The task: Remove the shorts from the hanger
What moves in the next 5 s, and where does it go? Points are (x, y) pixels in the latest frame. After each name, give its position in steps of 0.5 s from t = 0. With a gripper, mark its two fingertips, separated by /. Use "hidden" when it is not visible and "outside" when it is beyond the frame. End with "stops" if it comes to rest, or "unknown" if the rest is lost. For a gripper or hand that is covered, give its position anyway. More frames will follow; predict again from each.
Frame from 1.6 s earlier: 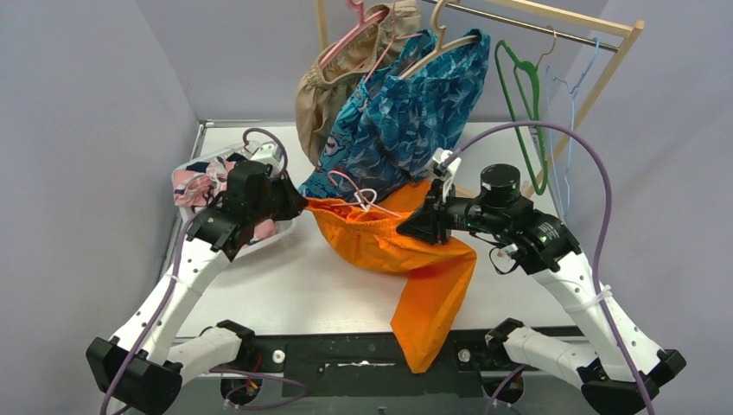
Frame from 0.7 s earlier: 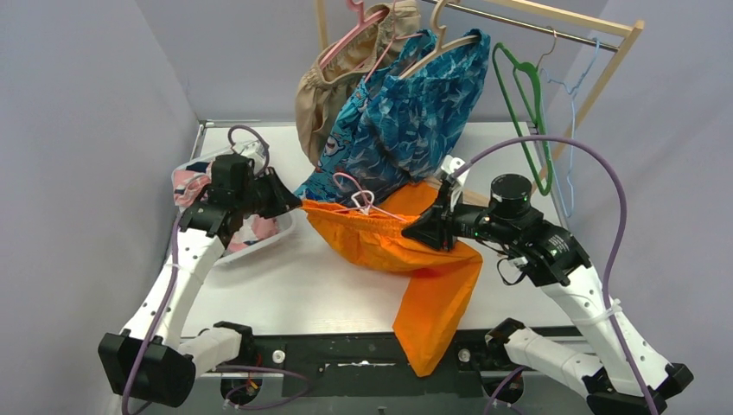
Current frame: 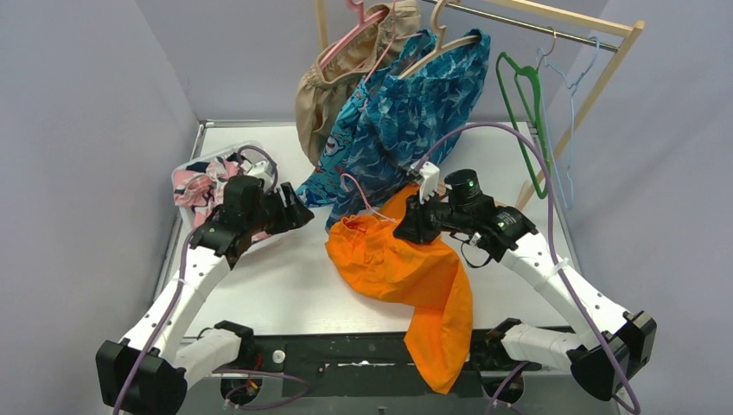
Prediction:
orange shorts: (412, 275) (407, 274) (401, 274) (395, 273) (392, 270) (387, 268) (377, 267) (373, 260) (372, 234) (376, 253) (377, 260)
pink wire hanger: (374, 224) (368, 223) (362, 223) (356, 222) (350, 221) (343, 220) (337, 215) (338, 206) (340, 193) (340, 211) (344, 223)
white laundry basket with clothes: (233, 202) (231, 201) (230, 199) (229, 198) (225, 198) (222, 198) (216, 197) stops
robot's left gripper: (296, 217)/(311, 214) (344, 201)/(357, 204) (353, 196)/(355, 197) (337, 192)/(337, 192) (331, 192)/(331, 192) (321, 193)/(322, 193) (295, 186)/(295, 186) (302, 183)/(302, 183) (304, 165)/(304, 165) (315, 180)/(315, 180) (320, 186)/(320, 186)
robot's right gripper: (396, 232)/(397, 231) (388, 230)/(389, 229) (381, 232)/(382, 231) (378, 224)/(388, 217) (390, 222)/(391, 222) (401, 223)/(401, 223) (407, 223)/(407, 222) (414, 216)/(414, 215) (397, 156)/(397, 156) (407, 207)/(422, 201) (390, 220)/(410, 208)

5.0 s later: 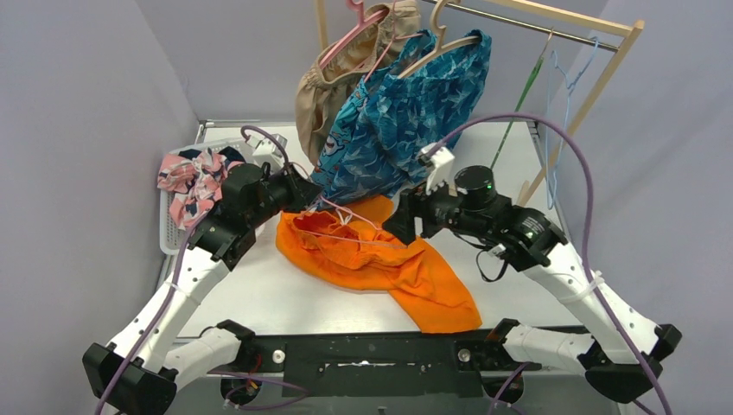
pink wire hanger: (345, 224) (355, 233) (366, 242) (395, 235) (448, 212) (479, 175) (497, 135) (524, 93) (527, 81) (528, 78) (512, 77)
robot's left gripper: (320, 187)/(320, 187) (323, 193)/(324, 193) (314, 195)/(331, 198) (304, 195)/(323, 199) (304, 194)/(323, 198) (304, 196)/(323, 198) (303, 197)/(324, 199) stops
robot's right gripper: (384, 225)/(404, 212) (364, 242)/(371, 237) (393, 249)/(396, 247) (425, 256)/(425, 256) (482, 234)/(482, 234) (493, 198)/(493, 198) (490, 171)/(491, 171) (516, 141)/(516, 142) (502, 131)/(503, 131) (511, 127)/(511, 127) (500, 128)/(501, 128)

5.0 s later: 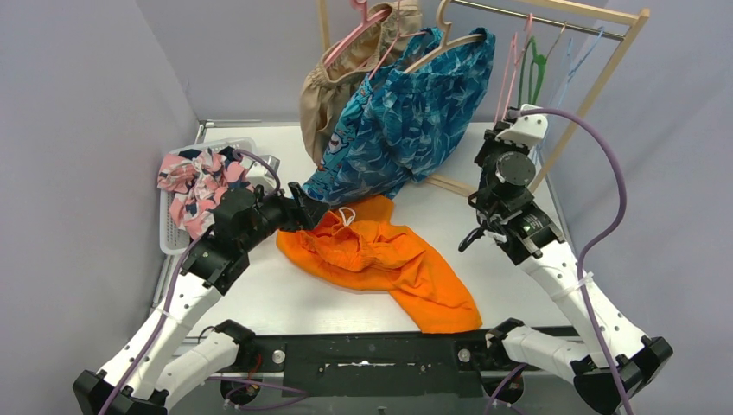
pink wire hanger: (512, 77) (510, 72) (515, 70) (509, 76) (511, 76) (523, 68) (530, 63) (532, 63) (518, 78) (513, 89) (512, 93)
robot's right gripper: (500, 128)/(501, 128) (506, 114)/(506, 114) (507, 121)/(507, 121) (503, 128)/(504, 128) (492, 125)/(492, 125) (507, 120)/(507, 120) (514, 116)/(514, 116) (513, 116)/(514, 116) (494, 114)/(518, 122) (468, 133)/(505, 140) (466, 174)/(501, 179)

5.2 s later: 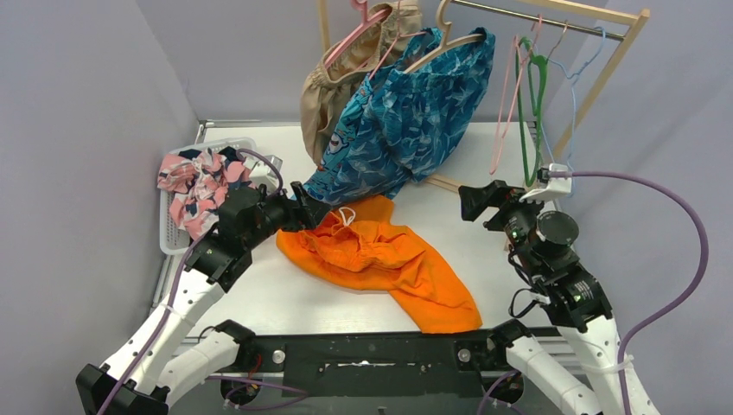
orange shorts: (377, 260) (377, 260) (377, 260) (377, 260) (377, 260) (379, 265) (379, 273) (375, 273) (374, 274) (382, 282) (386, 284)
pink wire hanger: (512, 94) (512, 92) (505, 84) (501, 92) (508, 92) (499, 86) (513, 92) (509, 92) (506, 92) (502, 94) (498, 89)
robot's left gripper: (308, 204)/(329, 205) (302, 209)/(324, 208) (293, 218)/(316, 212) (289, 234)/(311, 225) (291, 241)/(311, 228) (305, 251)/(321, 235) (327, 267)/(343, 253) (328, 263)/(337, 256) (340, 243)/(340, 243) (349, 284)/(366, 292) (360, 283)/(381, 295)
robot's right gripper: (463, 186)/(496, 190) (423, 213)/(449, 216) (354, 252)/(383, 234) (361, 243)/(386, 231) (363, 253)/(375, 248) (366, 265)/(367, 264) (344, 289)/(346, 288) (345, 292)/(347, 291) (369, 259)/(388, 253) (428, 247)/(453, 256) (429, 249)/(457, 260)

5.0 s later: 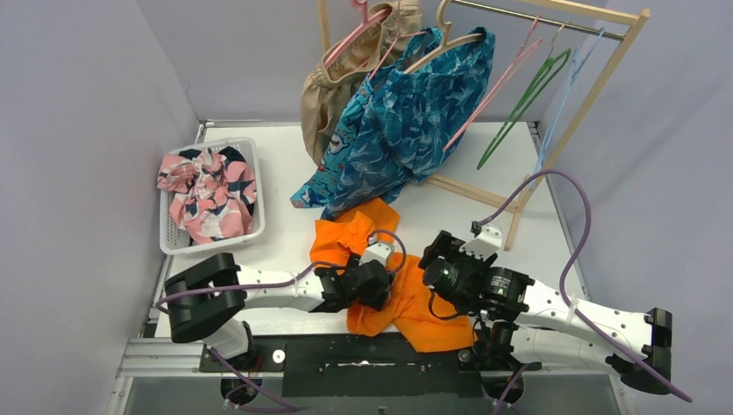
orange shorts: (386, 284) (367, 267) (255, 186) (231, 184) (212, 184) (217, 187) (220, 192) (233, 196) (248, 201) stops
pink wire hanger: (498, 88) (512, 94) (507, 89) (510, 91) stops
white laundry basket with clothes: (212, 196) (212, 196) (212, 196) (212, 196) (212, 196) (212, 196) (212, 196) (225, 194) (244, 194) stops
robot's left gripper: (362, 283)/(380, 293) (345, 261)/(347, 261) (237, 175)/(239, 175) (182, 140)/(183, 139) (215, 198)/(216, 197) (214, 203)/(231, 193) (189, 169)/(210, 157) (232, 200)/(236, 197) (262, 200)/(270, 196) (227, 171)/(252, 161) (252, 196)/(276, 192)
robot's right gripper: (429, 249)/(457, 261) (432, 253)/(459, 264) (429, 249)/(456, 261) (418, 248)/(447, 258) (412, 242)/(442, 250) (398, 240)/(429, 244) (396, 236)/(428, 238) (397, 235)/(428, 238) (399, 232)/(431, 235) (387, 200)/(423, 201) (393, 153)/(433, 158)

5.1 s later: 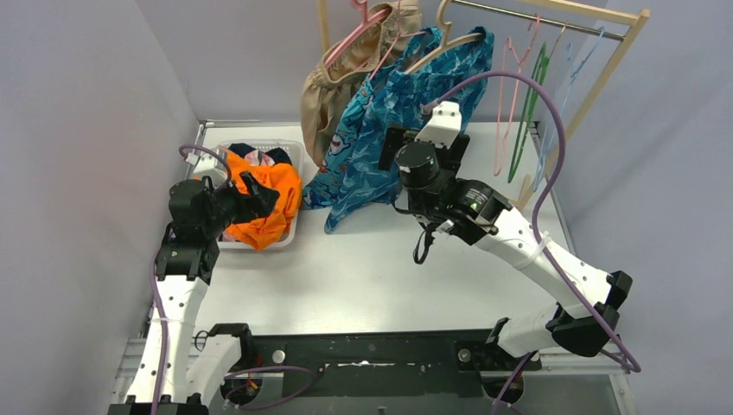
blue shark-print shorts: (420, 119) (420, 119) (420, 119) (416, 119) (414, 122) (413, 126) (424, 127) (421, 130) (419, 142) (417, 155) (414, 180)
beige plastic hanger: (443, 42) (443, 42) (443, 42) (443, 42) (441, 40) (439, 37) (441, 35) (431, 32) (429, 52) (427, 73) (411, 121)
robot's left gripper: (252, 195)/(277, 192) (255, 202)/(279, 200) (259, 207)/(282, 203) stops
robot's right gripper: (394, 143)/(436, 149) (407, 106)/(448, 118) (416, 81)/(453, 97) (410, 61)/(442, 82) (402, 47)/(427, 66) (416, 63)/(419, 66) (426, 70)/(430, 72) (420, 69)/(424, 70) (408, 72)/(413, 72) (422, 105)/(426, 105) (407, 172)/(410, 171)

